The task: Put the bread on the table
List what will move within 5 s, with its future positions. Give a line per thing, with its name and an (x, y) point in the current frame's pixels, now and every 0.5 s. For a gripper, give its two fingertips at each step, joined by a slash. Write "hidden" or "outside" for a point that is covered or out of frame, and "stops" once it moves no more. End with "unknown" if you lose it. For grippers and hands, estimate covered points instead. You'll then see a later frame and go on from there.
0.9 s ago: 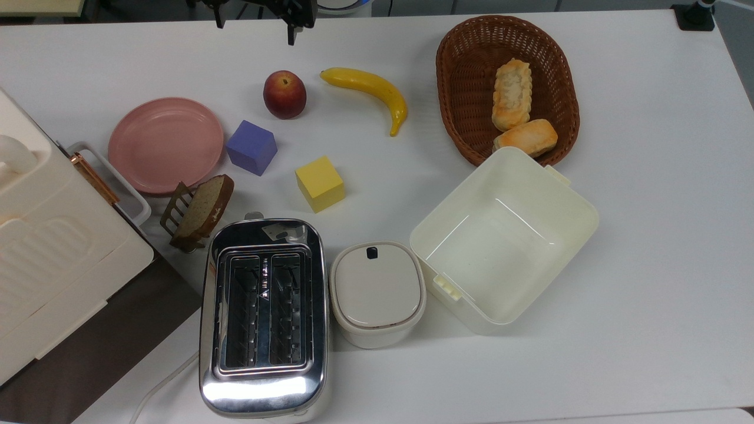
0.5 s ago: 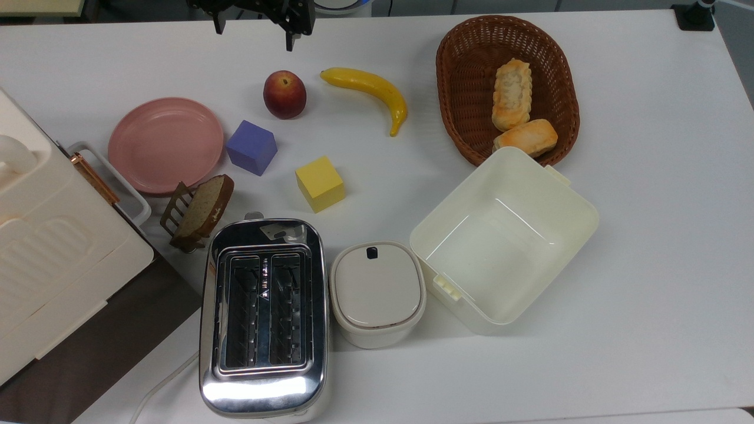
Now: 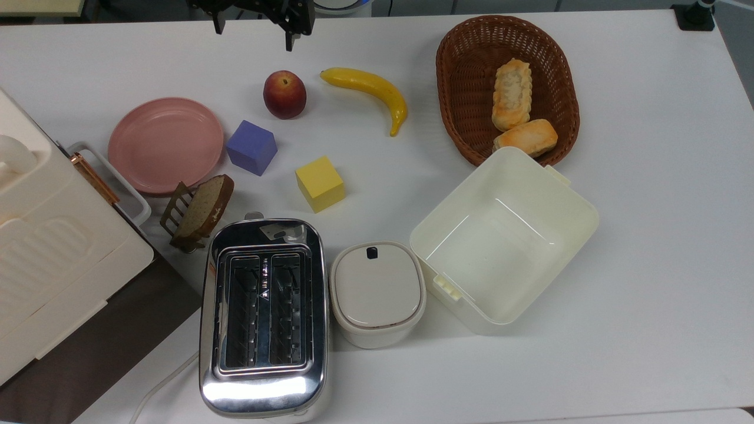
gripper: (224, 30)/(287, 46) (227, 28)/(289, 44) (226, 31)/(289, 47) (227, 25)/(290, 39) (248, 37)/(308, 47) (339, 63)/(398, 66) (422, 49)/(479, 54) (463, 47)/(517, 49) (479, 52)/(530, 55) (489, 73)/(538, 75) (488, 88)/(534, 93)

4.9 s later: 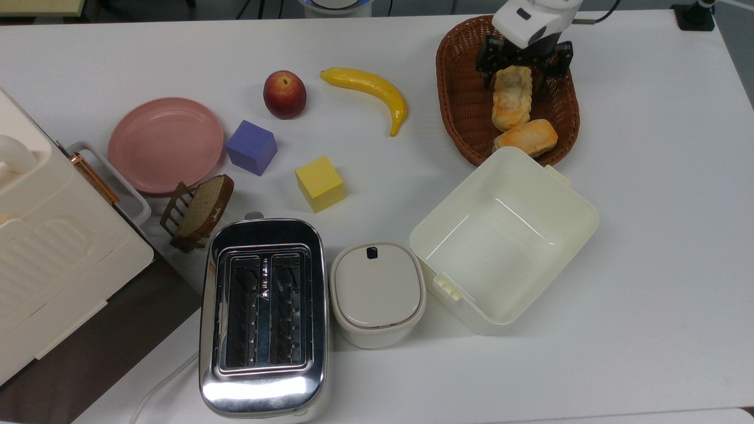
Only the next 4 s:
long ridged bread pastry: (512, 94) (512, 94) (511, 95) (507, 99) (498, 88) (436, 111) (402, 128) (390, 170) (389, 201)
gripper: (489, 85)/(536, 89) (489, 94)/(535, 98) (491, 97)/(529, 101) (506, 102)/(513, 103) (501, 85)/(509, 86) (436, 109)/(445, 111) (392, 128)/(402, 132) (364, 120)/(407, 138) (341, 111)/(392, 133)

